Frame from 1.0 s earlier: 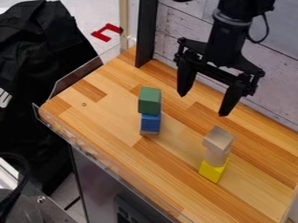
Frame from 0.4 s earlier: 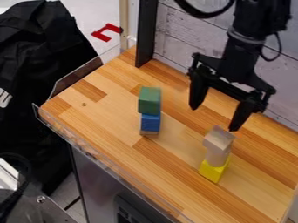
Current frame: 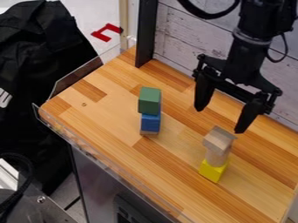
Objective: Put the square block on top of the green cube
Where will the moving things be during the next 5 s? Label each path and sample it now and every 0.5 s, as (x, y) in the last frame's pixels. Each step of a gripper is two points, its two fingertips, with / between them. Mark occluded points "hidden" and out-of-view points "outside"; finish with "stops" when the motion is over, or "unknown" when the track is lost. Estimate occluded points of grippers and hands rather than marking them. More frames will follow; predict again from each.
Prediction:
square wooden block: (218, 140) (218, 140) (218, 140) (219, 142) (221, 141) (224, 129) (216, 99) (186, 89) (155, 80) (146, 88) (149, 87)
black robot gripper: (199, 110)/(238, 133) (200, 123)/(239, 146) (197, 135)/(236, 158) (198, 145)/(231, 164) (201, 148)/(229, 164) (203, 137)/(233, 151) (195, 110)/(227, 120) (167, 101)/(197, 108) (139, 92)/(168, 97) (131, 102)/(160, 105) (134, 101)/(163, 104)

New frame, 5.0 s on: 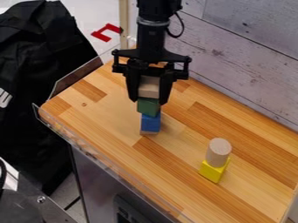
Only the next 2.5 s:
square wooden block: (149, 87) (153, 85) (158, 92) stops
black robot gripper: (134, 101)/(163, 104) (137, 98)/(167, 101) (134, 99)/(174, 103) (136, 95)/(177, 100) (149, 69)/(193, 79) (181, 72)/(225, 88)

